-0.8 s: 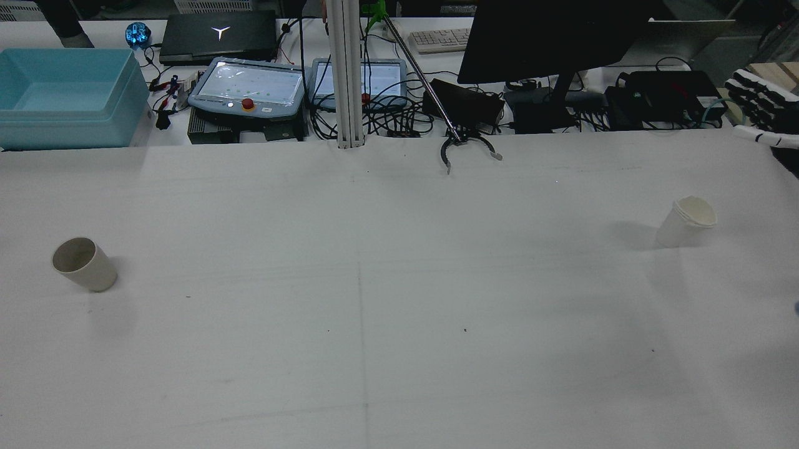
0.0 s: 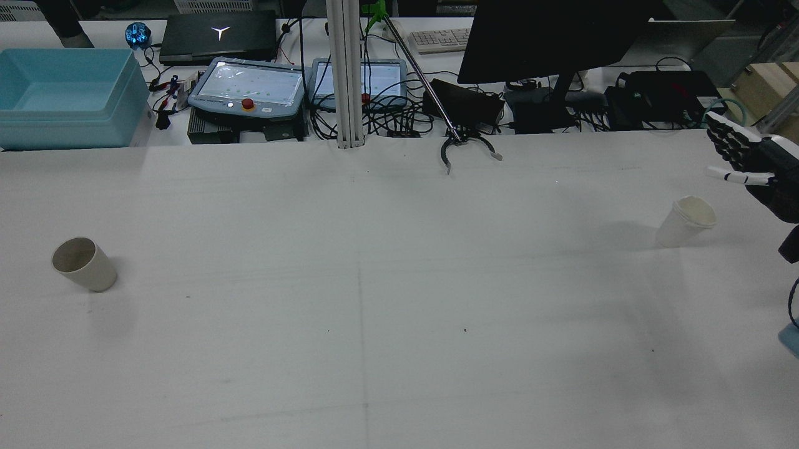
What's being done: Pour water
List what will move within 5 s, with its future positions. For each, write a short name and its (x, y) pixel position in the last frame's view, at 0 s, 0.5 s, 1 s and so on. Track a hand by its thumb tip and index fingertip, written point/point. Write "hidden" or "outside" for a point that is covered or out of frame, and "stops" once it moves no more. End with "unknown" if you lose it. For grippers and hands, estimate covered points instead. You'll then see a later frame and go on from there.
beige cup: (85, 264) (85, 264) (85, 264) (85, 264) (85, 264) (84, 264) (83, 264) (83, 263) (75, 259) (73, 252) (73, 247)
left robot hand: outside outside outside (6, 316)/(39, 218) (33, 320)/(58, 222) (57, 316)/(74, 227) (74, 307)/(84, 232) (91, 297)/(95, 237) (96, 281)/(92, 236) (99, 270)/(93, 232) (99, 265)/(95, 229)
right robot hand: (708, 171)/(708, 112) (763, 214)/(760, 155) (792, 229)/(787, 172) outside outside outside outside outside outside (770, 231)/(767, 178) (739, 234)/(734, 178)

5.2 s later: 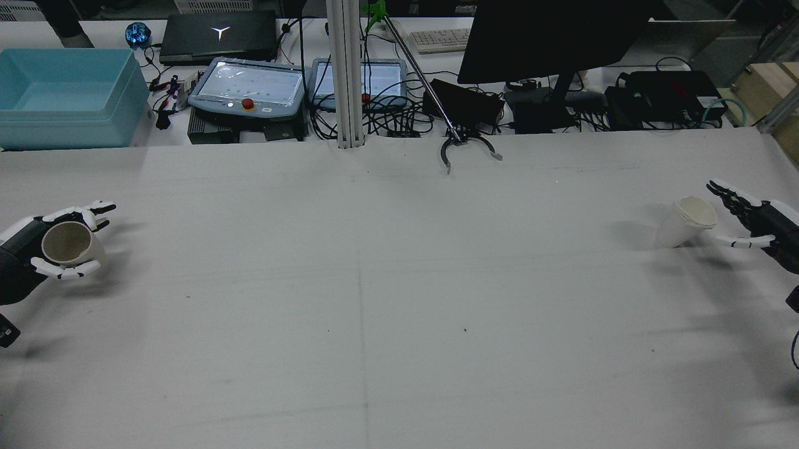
beige cup: (72, 247) (78, 241) (83, 235) (89, 229) (185, 234) (280, 239) (373, 231) (394, 216) (357, 218) (258, 230) (146, 237)
white paper cup: (685, 222) (682, 214) (678, 206) (674, 198) (619, 139) (563, 80) (488, 67) (419, 131) (446, 141) (574, 104) (689, 127)
left robot hand: (99, 264)/(95, 228) (104, 259)/(99, 222) (109, 253)/(103, 215) (115, 247)/(107, 208) (208, 254)/(205, 216) (302, 262)/(302, 224) (393, 254)/(396, 216) (415, 240)/(416, 198) (379, 239)/(379, 202) (281, 249)/(280, 214) (170, 255)/(168, 218)
right robot hand: (717, 237)/(712, 178) (700, 232)/(688, 180) (683, 228)/(665, 183) (667, 223)/(642, 185) (611, 171)/(585, 132) (555, 118)/(528, 79) (486, 106)/(459, 65) (431, 165)/(395, 115) (452, 175)/(419, 111) (563, 141)/(540, 70) (673, 159)/(654, 110)

